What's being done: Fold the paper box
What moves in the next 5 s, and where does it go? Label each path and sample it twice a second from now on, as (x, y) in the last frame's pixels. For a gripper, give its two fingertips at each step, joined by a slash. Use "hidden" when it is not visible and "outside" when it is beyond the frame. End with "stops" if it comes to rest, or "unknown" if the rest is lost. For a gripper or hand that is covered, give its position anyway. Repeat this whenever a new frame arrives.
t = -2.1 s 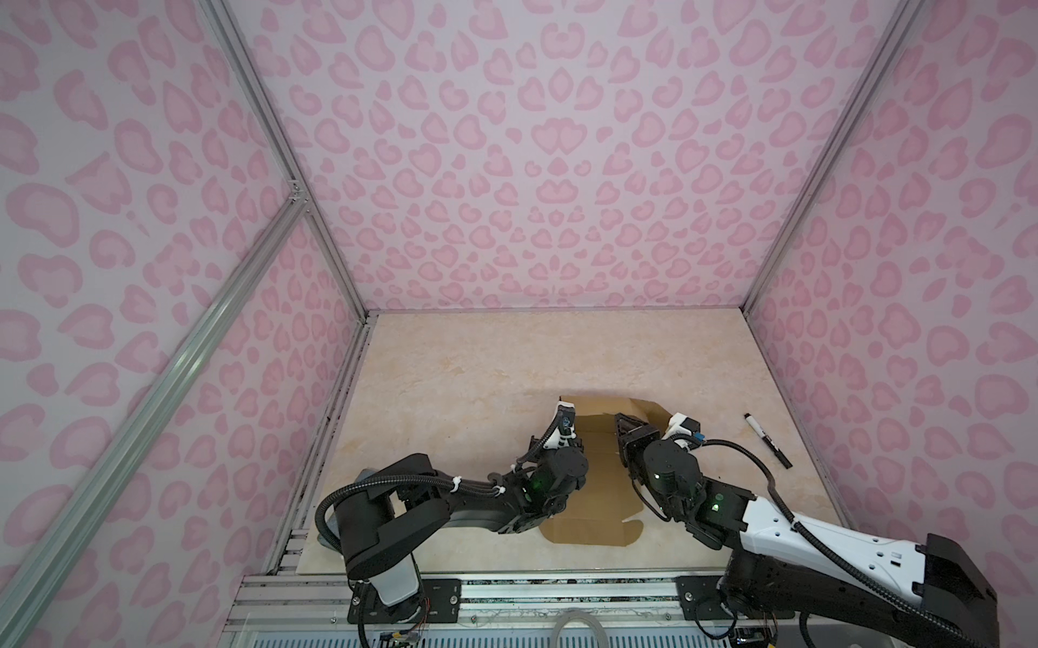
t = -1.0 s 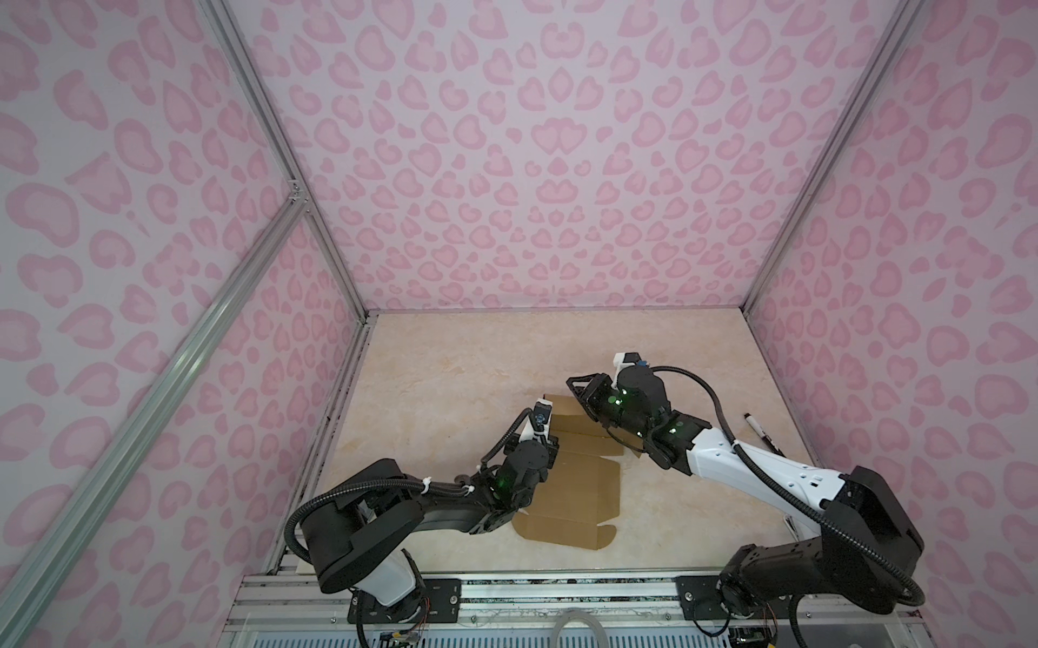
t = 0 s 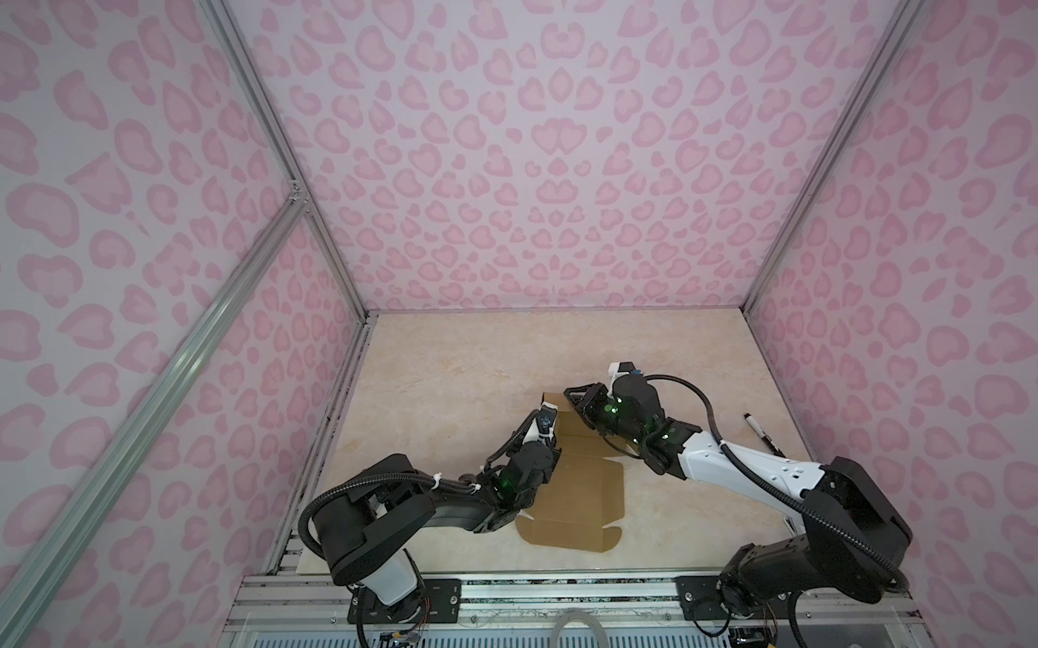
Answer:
brown cardboard box: (576, 467) (575, 467) (575, 467) (572, 467) (564, 470) (558, 474) stops
robot's left gripper: (539, 418)/(550, 422) (543, 419)/(552, 423) (545, 419)/(547, 419) (539, 418)/(540, 418) (527, 420)/(529, 421) (525, 426)/(526, 427) (519, 427)/(520, 427) (521, 428)/(523, 428) (518, 427)/(520, 427) (515, 425)/(517, 426) (509, 426)/(511, 427)
robot's right gripper: (565, 392)/(570, 398) (565, 393)/(570, 399) (564, 393)/(568, 399) (568, 391)/(572, 397) (617, 378)/(624, 385) (596, 409)/(605, 415) (587, 414)/(596, 420) (579, 411)/(585, 416) (578, 412)/(580, 414) (587, 411)/(591, 416) (607, 442)/(614, 446)

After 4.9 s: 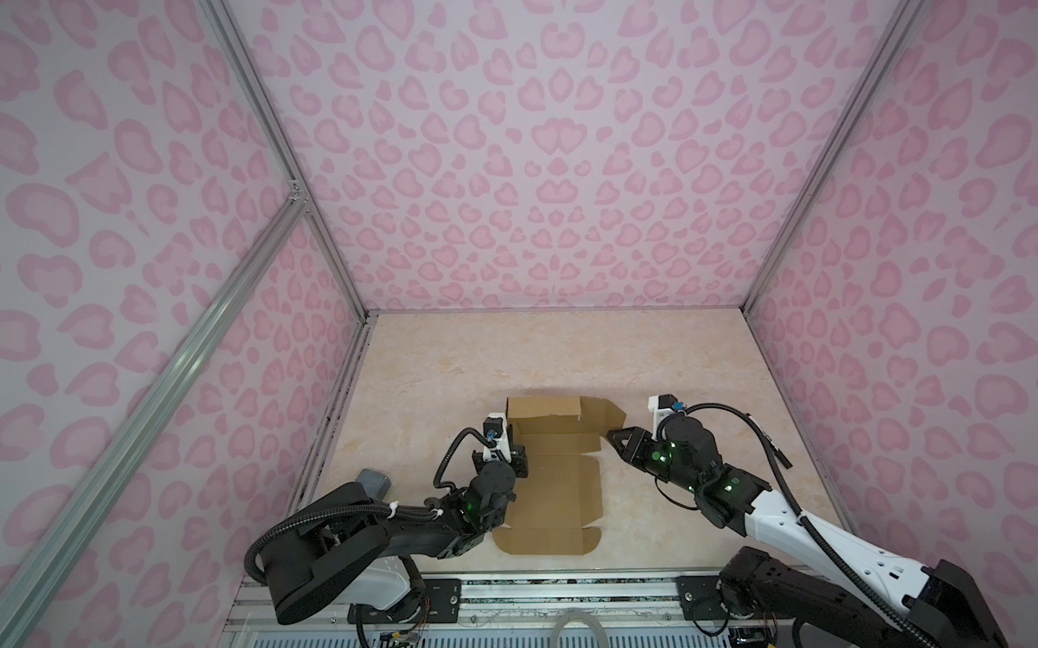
robot's right gripper: (607, 433)/(614, 437) (594, 462)/(604, 465) (589, 455)/(602, 457) (604, 450)/(618, 452) (590, 446)/(602, 447) (576, 446)/(586, 447) (575, 447)/(586, 446) (636, 431)/(648, 430) (634, 425)/(646, 430) (610, 434)/(621, 438) (607, 435)/(619, 438)

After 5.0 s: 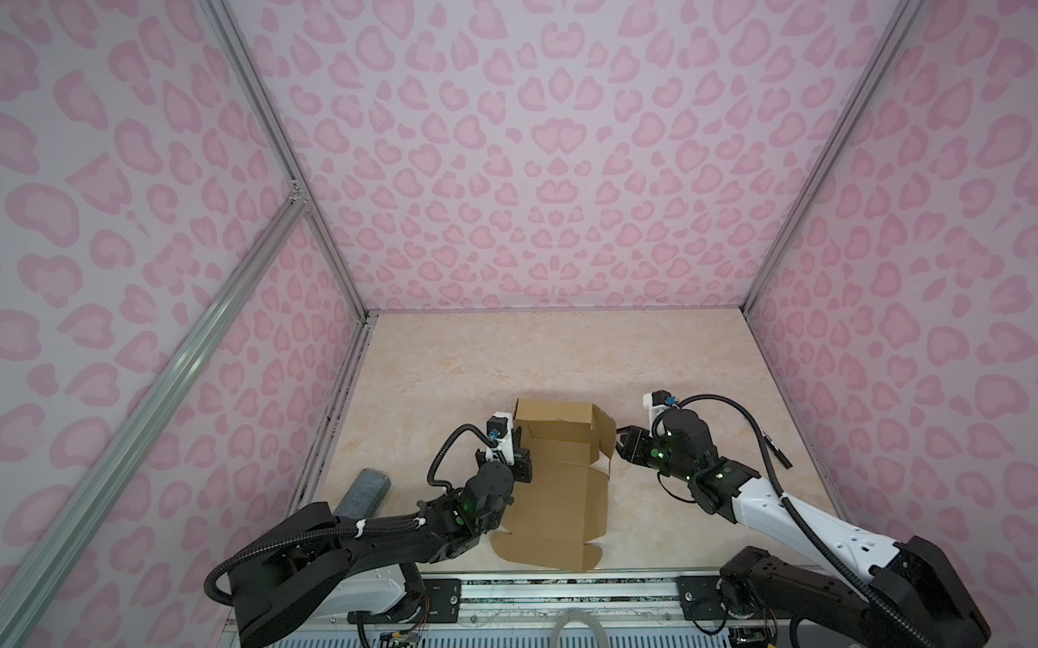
brown cardboard box: (555, 483) (553, 464) (552, 460) (550, 457) (550, 455) (550, 454) (552, 460) (554, 466) (556, 472) stops
robot's left gripper: (518, 428)/(520, 428) (507, 415)/(509, 415) (503, 412)/(504, 412) (502, 409)/(504, 409) (500, 407)/(502, 407) (501, 407)/(502, 407) (503, 406)/(504, 406) (507, 410)/(509, 410) (514, 414)/(516, 414) (516, 415)/(518, 415) (521, 420)/(523, 420)
robot's right gripper: (608, 434)/(619, 438) (618, 466)/(629, 466) (612, 468)/(618, 466) (612, 465)/(617, 462) (608, 471)/(608, 470) (607, 464)/(607, 464) (626, 455)/(629, 453) (643, 422)/(650, 421) (613, 425)/(621, 421) (602, 445)/(610, 439) (594, 445)/(605, 437)

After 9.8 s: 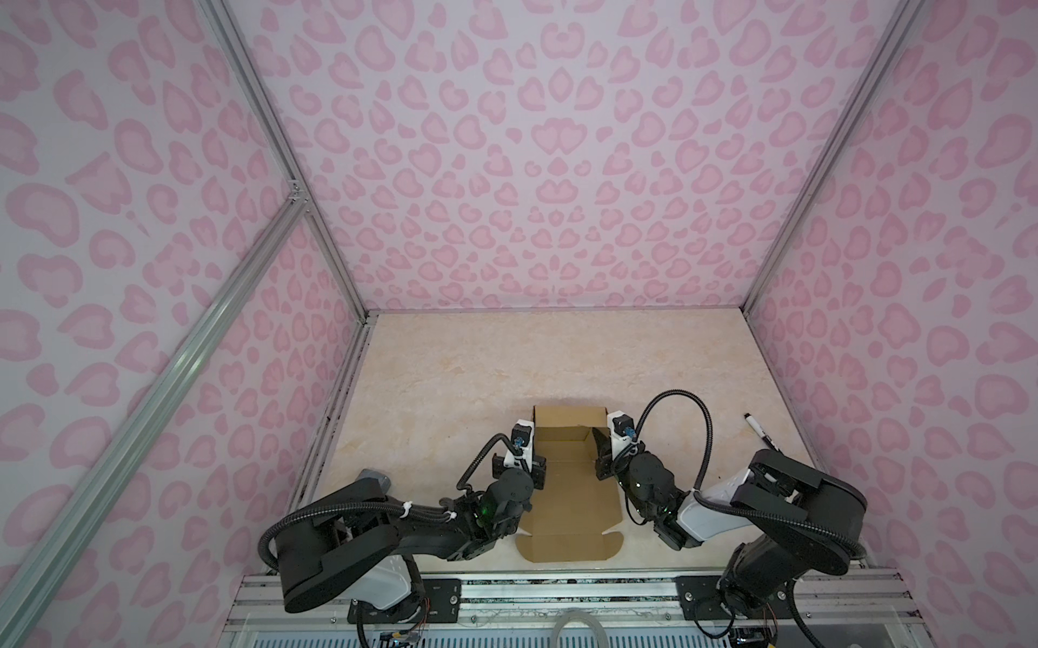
robot's left gripper: (532, 434)/(533, 435) (534, 434)/(535, 434) (538, 433)/(540, 433) (540, 433)/(542, 434) (540, 434)/(542, 434) (539, 433)/(545, 434) (532, 431)/(548, 433) (521, 440)/(547, 448) (529, 440)/(552, 450) (539, 436)/(551, 440) (538, 434)/(546, 437)

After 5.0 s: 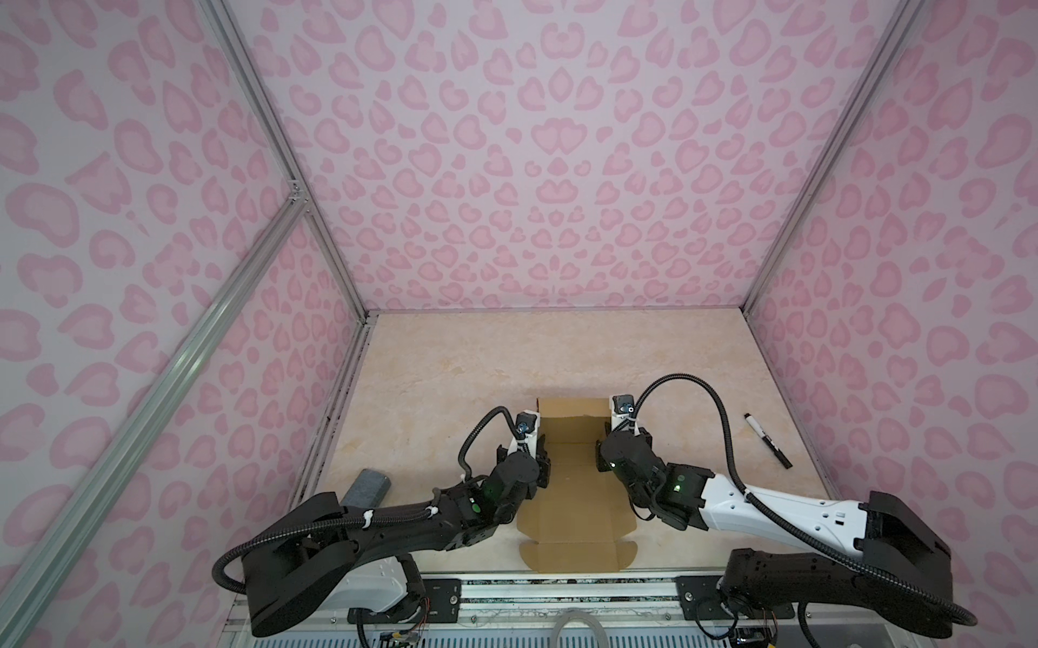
brown cardboard box: (576, 484) (568, 484) (556, 492) (540, 501) (537, 499) (540, 497) (553, 494) (560, 493) (561, 494) stops
robot's left gripper: (538, 434)/(546, 437) (533, 433)/(535, 433) (523, 438)/(525, 439) (509, 442)/(511, 442) (504, 442)/(506, 442) (505, 440)/(506, 440) (515, 438)/(517, 438) (521, 439)/(523, 439) stops
robot's right gripper: (605, 426)/(606, 426) (600, 427)/(601, 427) (591, 434)/(592, 434) (578, 443)/(579, 443) (569, 449)/(576, 447) (567, 450)/(577, 446) (584, 438)/(584, 438) (590, 437)/(590, 437) (583, 439)/(591, 438) (592, 432)/(593, 432) (595, 437)/(595, 437)

